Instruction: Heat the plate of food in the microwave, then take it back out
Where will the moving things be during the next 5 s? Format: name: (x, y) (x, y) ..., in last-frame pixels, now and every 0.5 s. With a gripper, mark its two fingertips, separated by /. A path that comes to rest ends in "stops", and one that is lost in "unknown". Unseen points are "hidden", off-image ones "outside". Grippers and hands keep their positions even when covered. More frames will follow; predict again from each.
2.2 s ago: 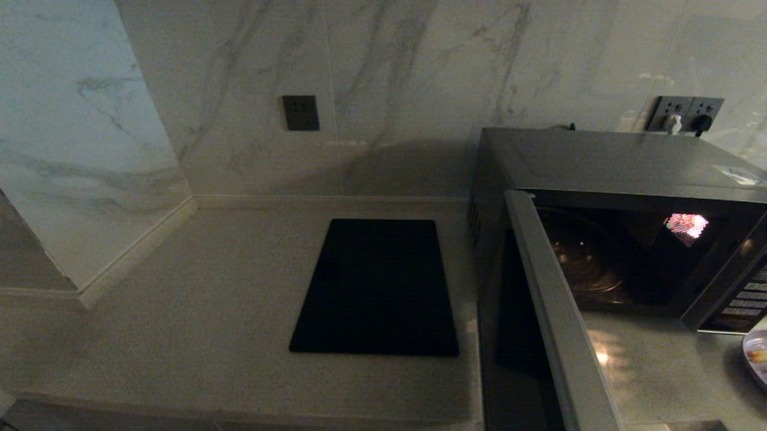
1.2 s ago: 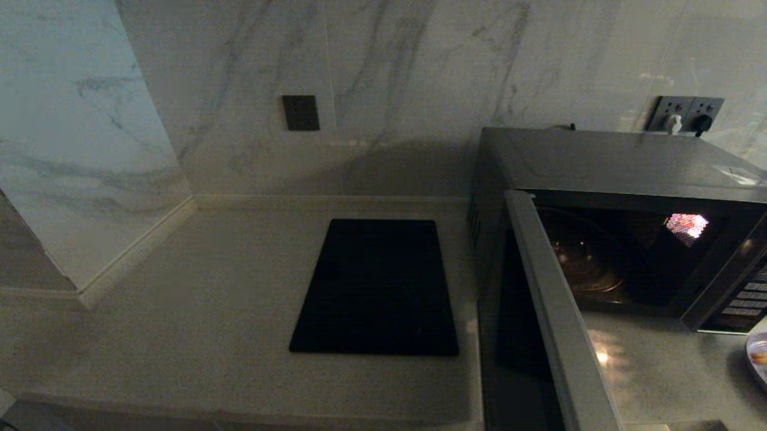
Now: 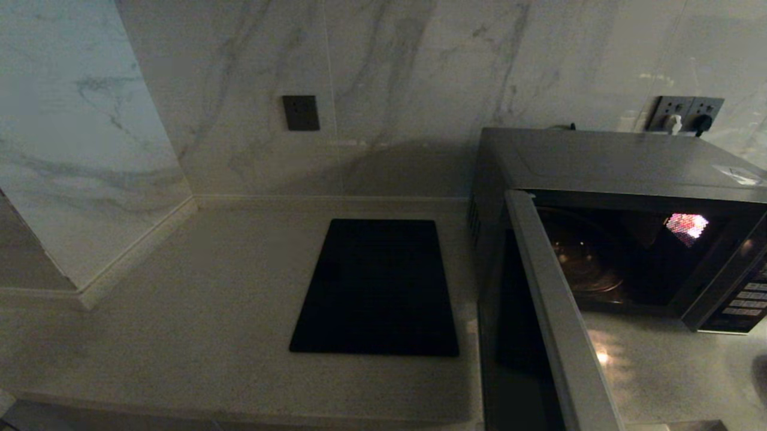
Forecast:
purple plate with fries: hidden hidden hidden hidden (756, 356) (732, 352) (692, 352) (660, 330) (635, 291) (616, 273) (602, 272)
robot's right gripper: outside outside outside outside outside outside outside (739, 360)/(741, 361) (691, 316)/(692, 317) (667, 301)/(667, 302) (647, 301)/(647, 303)

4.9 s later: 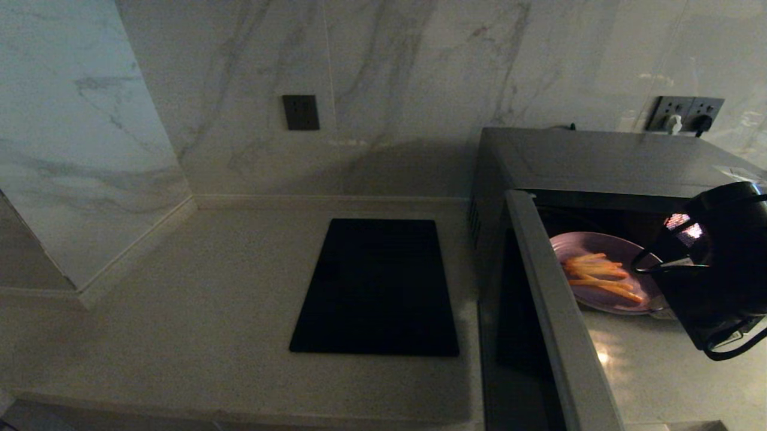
purple plate with fries: (604, 273) (597, 270) (587, 267) (580, 262) (575, 267) stops
robot's right gripper: (650, 302)/(651, 304) (637, 296)/(638, 298) (626, 295)/(627, 296) (617, 289)/(618, 290) (612, 291)/(613, 292) (609, 288)/(609, 289) (607, 285)/(608, 286) (603, 279)/(613, 295) (603, 267)/(625, 303) (627, 270)/(651, 310) (700, 322)/(702, 324)

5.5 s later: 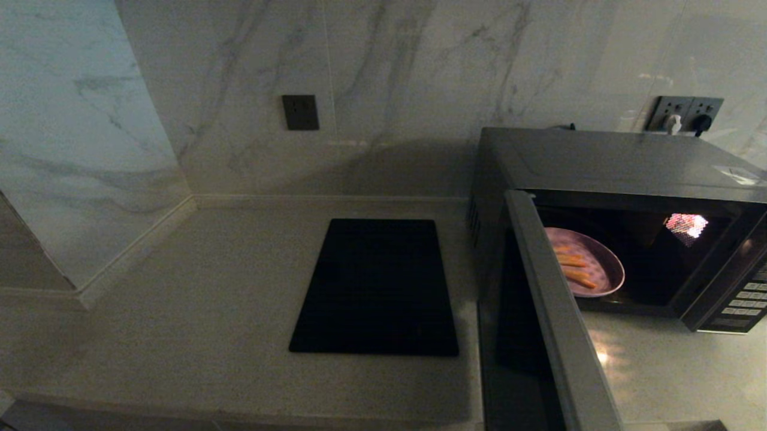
microwave door with dark glass: (539, 333) (539, 333) (539, 333) (539, 333) (539, 333) (539, 333) (539, 333) (544, 333) (554, 335) (565, 335) (569, 335)
robot's right gripper: outside outside outside (740, 227)/(741, 229) (638, 260)/(639, 262) (555, 331)/(557, 331) (515, 348)/(517, 347) (527, 345)/(529, 345) (560, 297)/(563, 297) (592, 275)/(594, 275) (581, 253)/(584, 253)

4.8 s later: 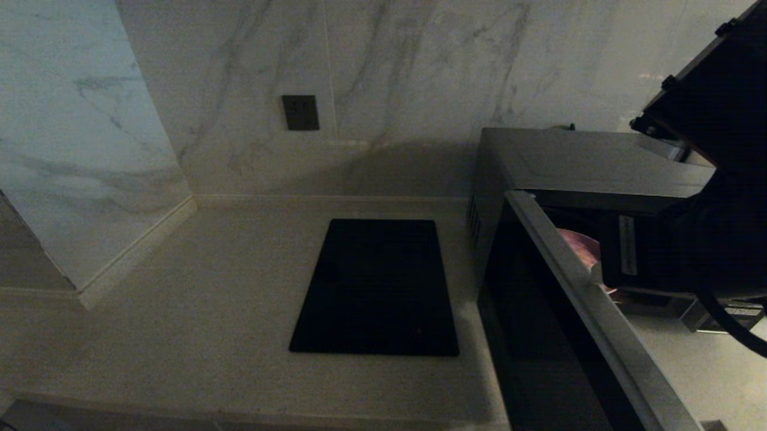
microwave door with dark glass: (569, 335) (569, 335) (569, 335) (584, 333) (602, 330) (621, 315) (628, 289) (625, 269) (623, 265) stops
robot's right gripper: (593, 271)/(595, 272) (571, 220)/(574, 221) (559, 322)/(561, 322) (571, 350)/(574, 350) (607, 334)/(609, 335) (622, 287)/(625, 288) (647, 257)/(649, 258) (681, 221)/(683, 222) (717, 217)/(719, 218) (741, 223)/(742, 225) outside

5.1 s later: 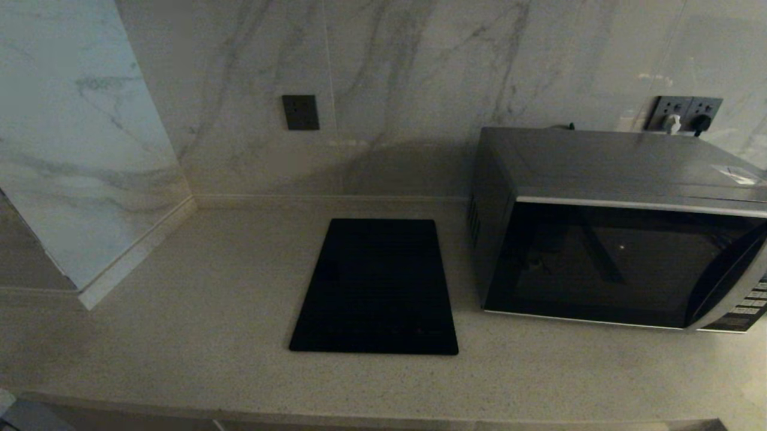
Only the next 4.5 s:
robot's right gripper: outside outside (759, 322)/(759, 324) (739, 328)/(739, 329) (736, 324)/(737, 326) (734, 324)/(734, 325) (732, 321)/(733, 322) (729, 317)/(729, 318) (730, 312)/(730, 313) (744, 310)/(744, 311)

